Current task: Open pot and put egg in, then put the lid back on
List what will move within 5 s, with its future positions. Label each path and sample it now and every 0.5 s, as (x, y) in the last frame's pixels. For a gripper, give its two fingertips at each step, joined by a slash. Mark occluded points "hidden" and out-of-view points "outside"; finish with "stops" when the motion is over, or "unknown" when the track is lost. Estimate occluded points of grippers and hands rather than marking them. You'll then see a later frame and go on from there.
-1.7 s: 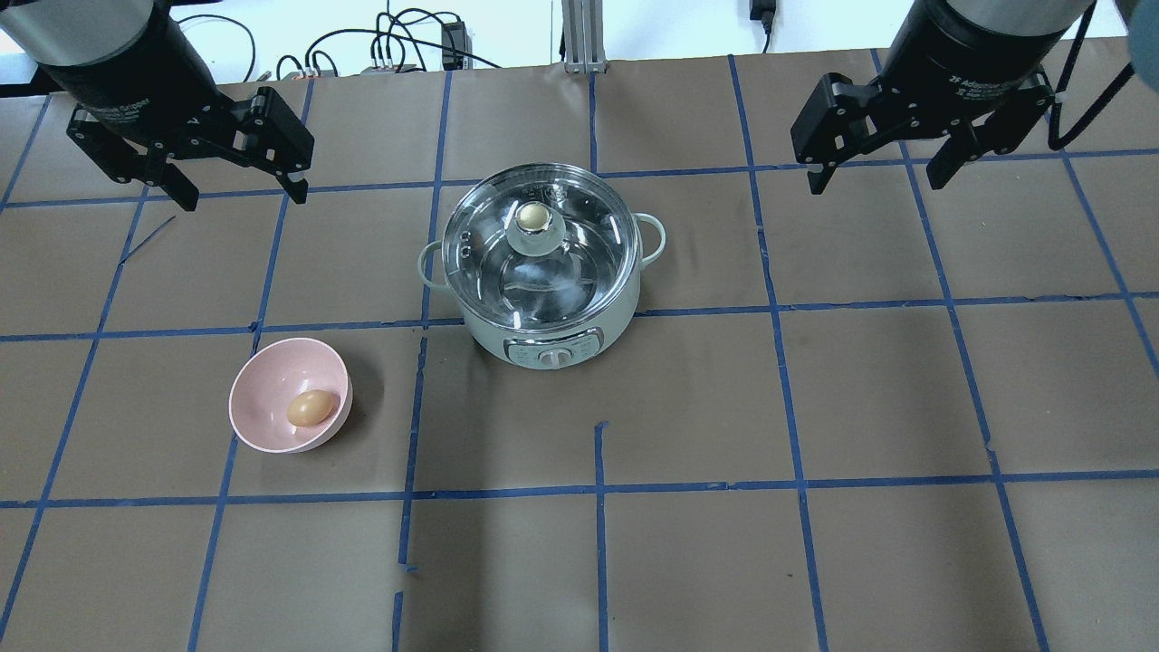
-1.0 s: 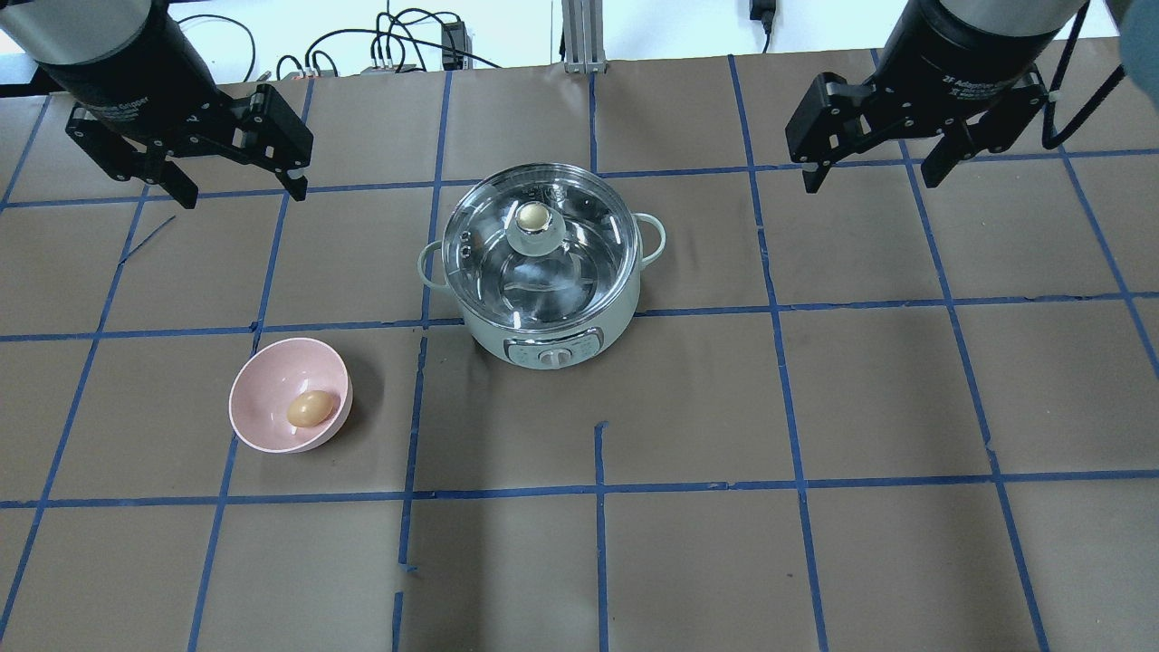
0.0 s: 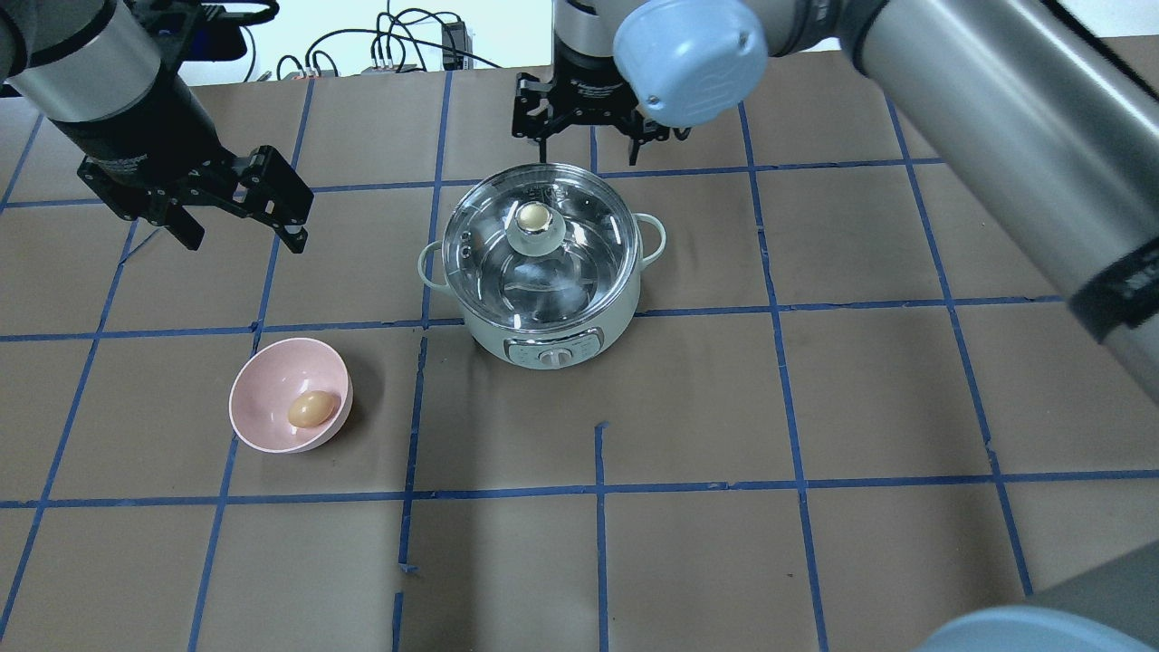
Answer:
glass pot lid: (540, 246) (537, 247) (535, 248) (552, 240) (590, 224) (627, 207) (761, 195) (849, 206) (860, 211) stops
robot's left gripper: (202, 242)/(296, 242) (188, 293)/(269, 291) (194, 340)/(263, 340) (231, 380)/(295, 387) (254, 395)/(315, 410) (259, 400)/(315, 422) (264, 398)/(317, 420) (267, 396)/(316, 425) (273, 397)/(320, 427) (278, 403)/(324, 433) (275, 405)/(319, 441)
robot's right gripper: (549, 153)/(631, 155) (495, 196)/(570, 202) (490, 221)/(559, 224) (511, 214)/(551, 214) (514, 208)/(554, 208) (595, 167)/(641, 169) (745, 151)/(797, 154) (829, 160)/(883, 158) (834, 167)/(887, 164) stops

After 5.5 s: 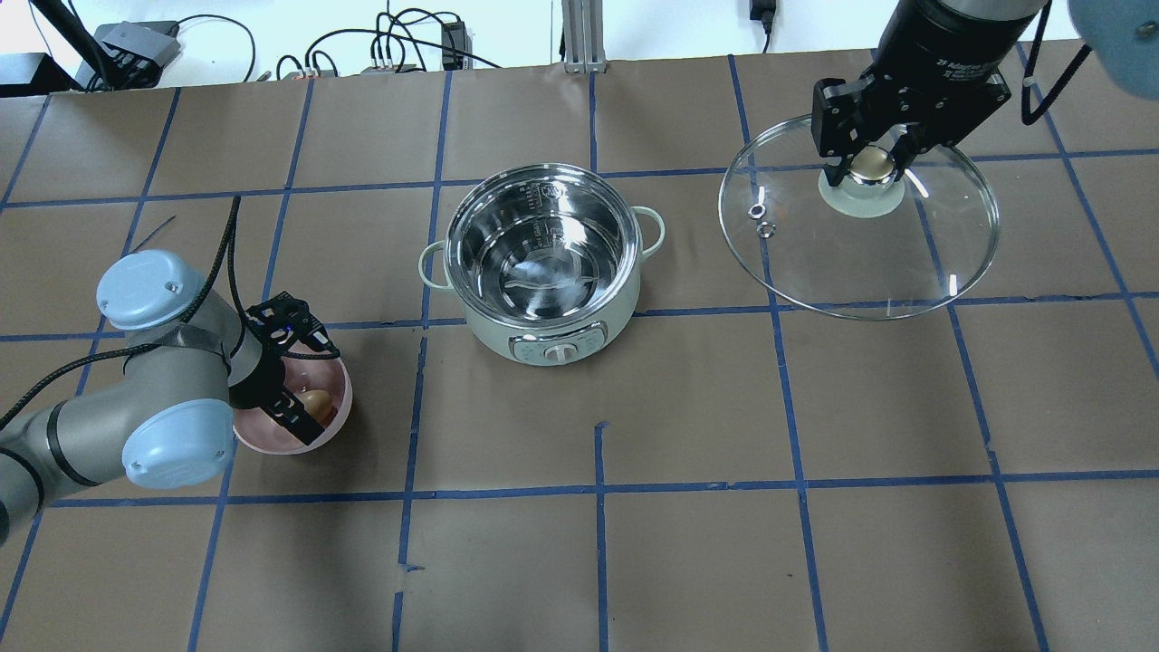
brown egg: (311, 406) (311, 409) (308, 406) (302, 393) (304, 398) (306, 407) (305, 407) (303, 406) (300, 403) (297, 398) (301, 328)
robot's left gripper: (280, 401)/(319, 439) (285, 404)/(321, 440) (280, 400)/(318, 436) (275, 390)/(314, 426) (275, 388)/(314, 423) (278, 394)/(316, 429) (280, 398)/(318, 431) (287, 405)/(315, 429) (292, 409)/(313, 428) (290, 403)/(311, 422) (284, 357)/(310, 373)

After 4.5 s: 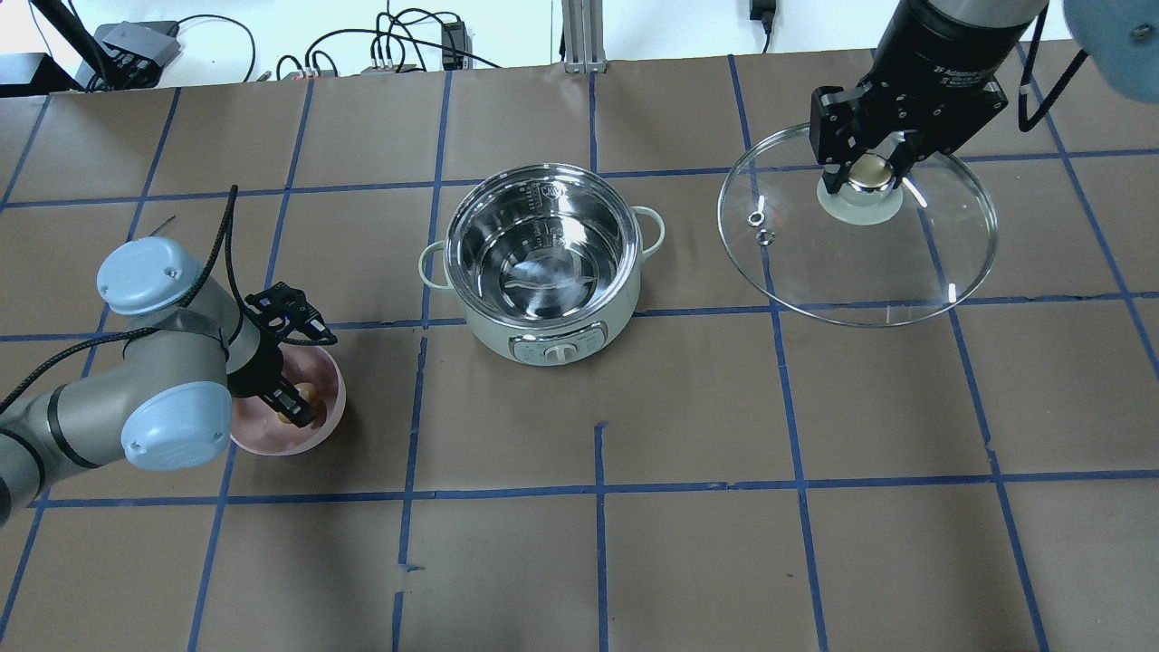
glass pot lid: (857, 225) (857, 225) (857, 225) (857, 225) (857, 225) (857, 225) (853, 222) (820, 203) (788, 183) (654, 194) (572, 206)
brown egg: (297, 400) (301, 331) (328, 264) (436, 231) (525, 220) (557, 228) (573, 239) (579, 237) stops
robot's left gripper: (290, 404)/(311, 423) (284, 359)/(309, 376) (313, 263)/(346, 271) (445, 218)/(479, 216) (519, 225)/(553, 222) (545, 229)/(577, 225) (508, 220)/(571, 217) (377, 220)/(454, 219) (250, 249)/(339, 250) (192, 239)/(290, 237) (161, 221)/(262, 212)
robot's right gripper: (831, 180)/(884, 175) (831, 180)/(884, 176) (831, 180)/(884, 176) (831, 180)/(884, 175) (831, 179)/(884, 175) (831, 179)/(884, 175) (831, 179)/(884, 175) (831, 179)/(884, 174) (781, 145)/(833, 139) (612, 136)/(658, 134) (530, 180)/(572, 179)

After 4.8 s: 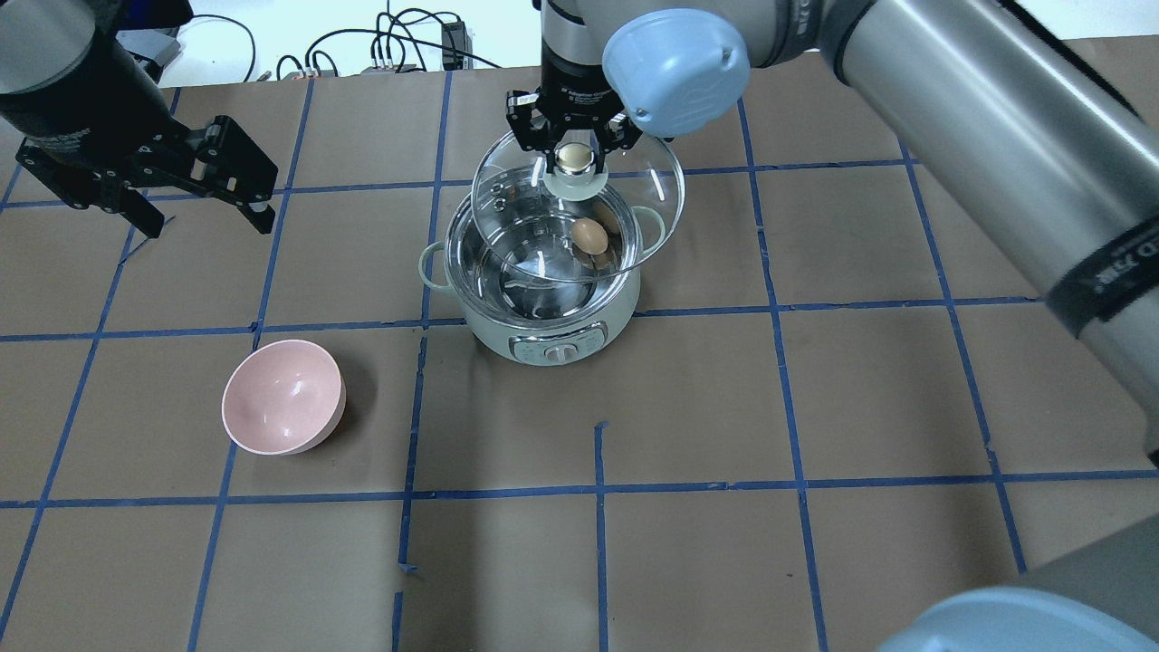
glass pot lid: (578, 201) (565, 212) (553, 222) (541, 233) stops
robot's left gripper: (166, 230)/(267, 223) (160, 218)/(261, 205) (163, 204)/(263, 193) stops
robot's right gripper: (555, 160)/(598, 160) (521, 190)/(563, 188) (517, 196)/(558, 194) (513, 203)/(554, 201) (515, 210)/(555, 207) (514, 212)/(554, 209) (514, 213)/(553, 211) (512, 214)/(555, 211) (499, 211)/(573, 207) (518, 188)/(598, 184) (648, 149)/(745, 149)

